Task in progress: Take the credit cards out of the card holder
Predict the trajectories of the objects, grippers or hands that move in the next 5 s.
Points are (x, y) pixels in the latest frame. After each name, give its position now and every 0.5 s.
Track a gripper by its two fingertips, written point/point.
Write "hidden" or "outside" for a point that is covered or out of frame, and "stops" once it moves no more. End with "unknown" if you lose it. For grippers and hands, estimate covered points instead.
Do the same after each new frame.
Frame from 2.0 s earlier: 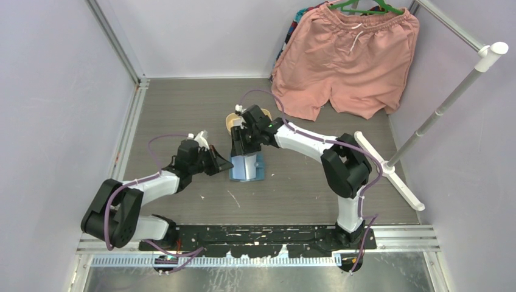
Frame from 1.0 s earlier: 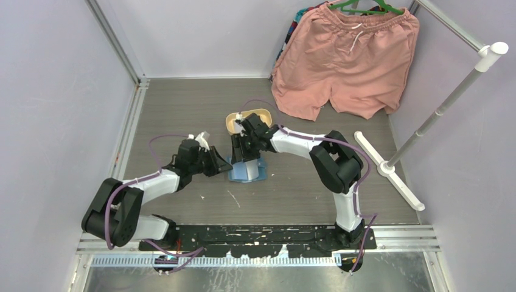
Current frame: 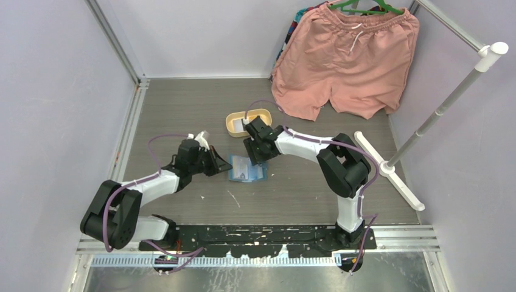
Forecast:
robot's right gripper: (255, 162)/(267, 158) (271, 155)/(284, 149) (231, 147)/(242, 148) (238, 166)/(248, 167) (238, 165)/(247, 167) (237, 163)/(244, 167) (235, 156)/(240, 162) (234, 158)/(239, 162) (235, 159)/(240, 162) (236, 161)/(239, 164) (238, 163)/(239, 164)

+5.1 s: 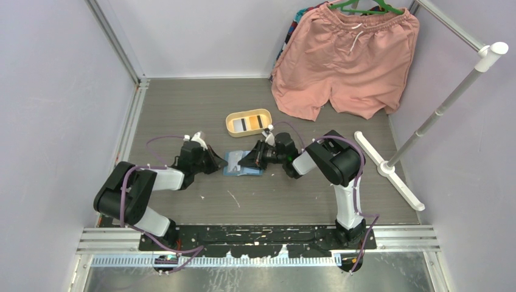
white credit card: (235, 162) (241, 163) (246, 165) (251, 166) (255, 159) (246, 114) (240, 108) (240, 117) (240, 120) stops
robot's right gripper: (238, 163)/(238, 164) (241, 165)/(241, 165) (247, 168)/(247, 168) (255, 169)/(255, 169) (263, 168)/(263, 168) (250, 116)/(250, 116) (245, 110)/(245, 110) (245, 120)/(245, 120) (244, 121)/(244, 121) (244, 124)/(244, 124) (244, 127)/(244, 127)

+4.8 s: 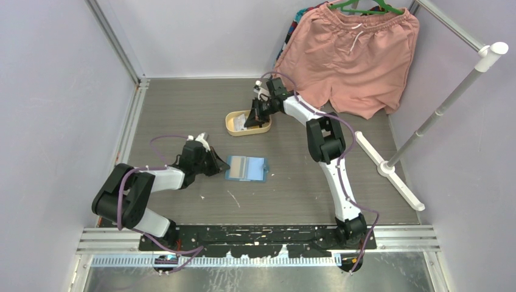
blue card holder: (246, 169) (246, 169) (244, 170) (241, 173) (239, 173) stops
orange credit card with black stripe: (237, 167) (237, 167) (235, 169) (232, 172) (231, 173) (231, 173) (233, 175) (237, 176) (244, 178) stops
robot's right gripper: (244, 127)/(244, 127) (243, 127)/(247, 128) (243, 107)/(249, 108) (230, 166)/(238, 162) (226, 163)/(236, 159) (225, 165)/(236, 161) (227, 167)/(238, 163) (234, 172)/(246, 167) (242, 164)/(261, 156) (238, 165)/(257, 161) (236, 179)/(255, 169)

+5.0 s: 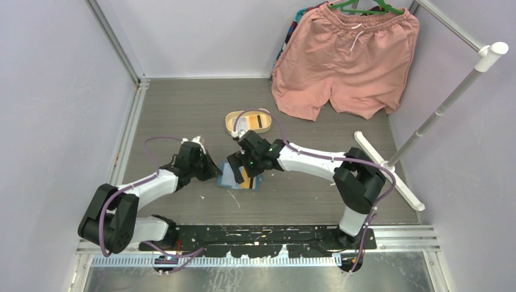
robot's right gripper: (237, 179)/(256, 169) (226, 170)/(247, 165) (229, 174)/(250, 173) (240, 175)/(262, 174) (240, 176)/(259, 173) (240, 176)/(258, 173) (239, 177)/(256, 174) (242, 176)/(251, 174) (240, 177)/(259, 174) stops

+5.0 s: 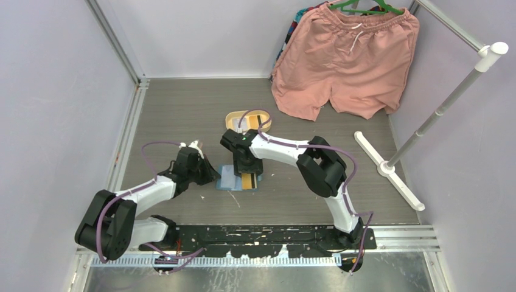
orange credit card with black stripe: (249, 178) (250, 176) (250, 163) (255, 131) (256, 119) stops
robot's right gripper: (243, 175)/(257, 174) (244, 174)/(258, 173) (244, 162)/(258, 161) (247, 124)/(261, 124) (251, 111)/(263, 111) (253, 103)/(266, 103) (253, 111)/(265, 110) (248, 116)/(260, 114) (250, 118)/(262, 116) (249, 120)/(264, 117) (248, 109)/(266, 106)

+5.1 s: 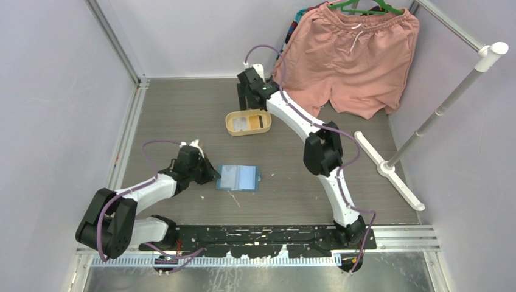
robot's right gripper: (246, 107)/(265, 104) (223, 153)/(243, 146) (219, 164)/(240, 156) (223, 172)/(243, 164) (225, 173)/(245, 166) (234, 177)/(255, 169) (238, 176)/(259, 167) (240, 174)/(260, 166) (236, 176)/(256, 170) (241, 177)/(260, 173) (241, 177)/(258, 174)

